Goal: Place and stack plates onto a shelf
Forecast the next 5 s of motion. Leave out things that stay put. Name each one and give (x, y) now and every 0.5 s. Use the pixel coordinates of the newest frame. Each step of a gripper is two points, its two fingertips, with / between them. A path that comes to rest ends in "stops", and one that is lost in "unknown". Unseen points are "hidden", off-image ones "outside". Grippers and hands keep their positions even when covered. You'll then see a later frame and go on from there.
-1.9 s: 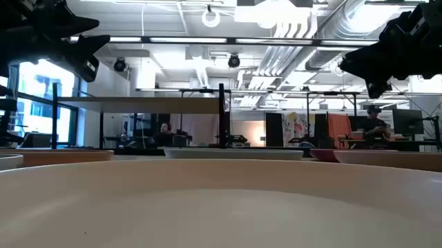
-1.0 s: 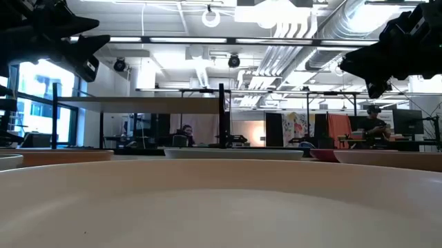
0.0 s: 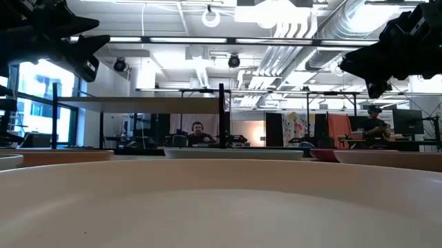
robot's left gripper: (108, 37)/(99, 25) (108, 37)/(99, 25) (108, 37)/(99, 25) (120, 41)/(115, 30) (113, 14)/(108, 3) (106, 8)/outside outside outside outside (145, 30)/(149, 23) (147, 33)/(151, 26)
robot's right gripper: (345, 59)/(341, 67) (345, 59)/(341, 67) (345, 59)/(341, 67) (345, 59)/(341, 67) (345, 59)/(341, 67) (345, 29)/(341, 38) outside outside (335, 51)/(338, 51) (340, 96)/(342, 97) (340, 132)/(343, 131)

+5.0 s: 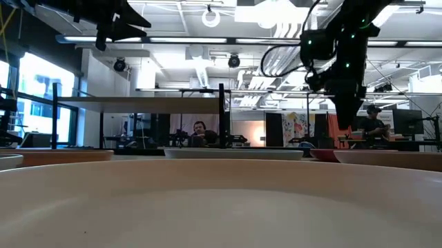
pink plate: (343, 155) (343, 155) (343, 155) (346, 151) (353, 142) (360, 132) (342, 107) (306, 72) (271, 37) (232, 34) (203, 43)
robot's left gripper: (147, 33)/(151, 26) (147, 34)/(151, 27) (147, 34)/(151, 27) (147, 34)/(151, 27) (147, 34)/(151, 27) (147, 37)/(150, 30) (147, 37)/(150, 30) (148, 36)/(151, 28) (150, 33)/(153, 24) (151, 32)/(153, 22) (152, 27)/(153, 16)
robot's right gripper: (340, 132)/(343, 131) (339, 150)/(341, 147) (340, 160)/(342, 157) (346, 159)/(346, 159) (354, 151)/(354, 151) (351, 125)/(351, 125) (338, 93)/(338, 93) (297, 43)/(297, 43) (267, 23)/(267, 23) (231, 27)/(231, 27) (203, 36)/(203, 36)

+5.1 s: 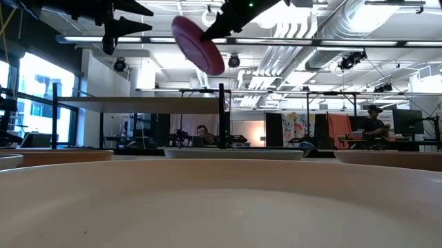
pink plate: (198, 45) (189, 63) (188, 71) (187, 79) (187, 84) (186, 86) (179, 92) (178, 93) (177, 93) (178, 94) (187, 94)
robot's right gripper: (199, 40)/(199, 40) (192, 59)/(192, 59) (196, 78)/(196, 78) (198, 81)/(198, 81) (199, 83)/(199, 83) (199, 83)/(199, 83) (200, 84)/(199, 83) (191, 91)/(190, 89) (185, 79)/(184, 77) (192, 93)/(191, 91) (198, 96)/(198, 96)

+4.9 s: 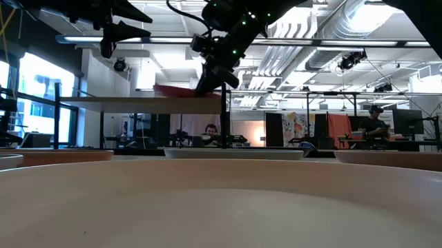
robot's right gripper: (197, 96)/(197, 96) (200, 95)/(200, 95) (200, 96)/(200, 96) (199, 95)/(199, 95) (199, 95)/(199, 95) (200, 96)/(200, 96) (202, 92)/(202, 91) (205, 90)/(204, 88) (209, 80)/(208, 78) (213, 50)/(213, 49) (248, 53)/(248, 54)

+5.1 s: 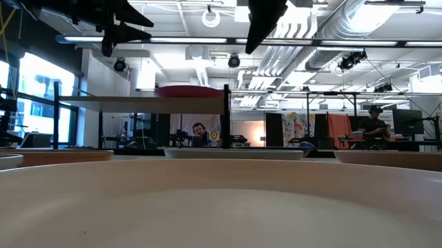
pale green plate: (233, 154) (233, 154) (233, 154) (233, 154) (233, 154) (233, 154) (233, 154) (233, 154) (219, 154) (209, 140) (206, 101)
robot's left gripper: (151, 35)/(153, 26) (155, 35)/(156, 23) (172, 22)/(169, 8) (184, 23)/(179, 10) (181, 62)/(173, 58) (178, 109)/(165, 111) (180, 139)/(165, 144) (180, 156)/(166, 164) (174, 161)/(169, 164) (168, 154)/(167, 154) (176, 95)/(176, 95)
robot's right gripper: (248, 51)/(248, 53) (252, 49)/(252, 51) (273, 51)/(273, 53) (285, 40)/(286, 44) (298, 29)/(300, 34) (297, 23)/(299, 28) (287, 23)/(289, 28) (286, 23)/(289, 27) (286, 23)/(289, 27) (286, 23)/(289, 27) (282, 25)/(285, 29)

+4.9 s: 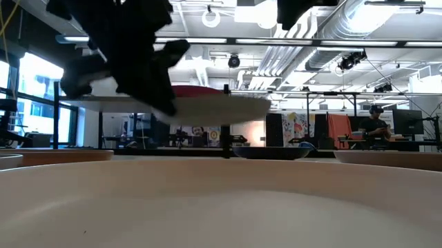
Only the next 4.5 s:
pale green plate: (211, 110) (189, 63) (181, 74) (184, 79) (187, 84) (186, 87) stops
robot's left gripper: (176, 109)/(176, 109) (171, 60)/(171, 60) (175, 69)/(175, 69) (181, 70)/(180, 70) (181, 84)/(181, 85) (181, 84)/(181, 85) (180, 79)/(178, 81) (175, 76)/(173, 78) (165, 62)/(164, 62) (149, 22)/(147, 11)
robot's right gripper: (282, 25)/(286, 29) (278, 25)/(281, 29) (276, 24)/(280, 28) (273, 25)/(277, 29) (271, 24)/(275, 28) (270, 23)/(273, 27) (270, 22)/(274, 26) (269, 22)/(273, 26) (280, 12)/(284, 18) (323, 7)/(328, 14)

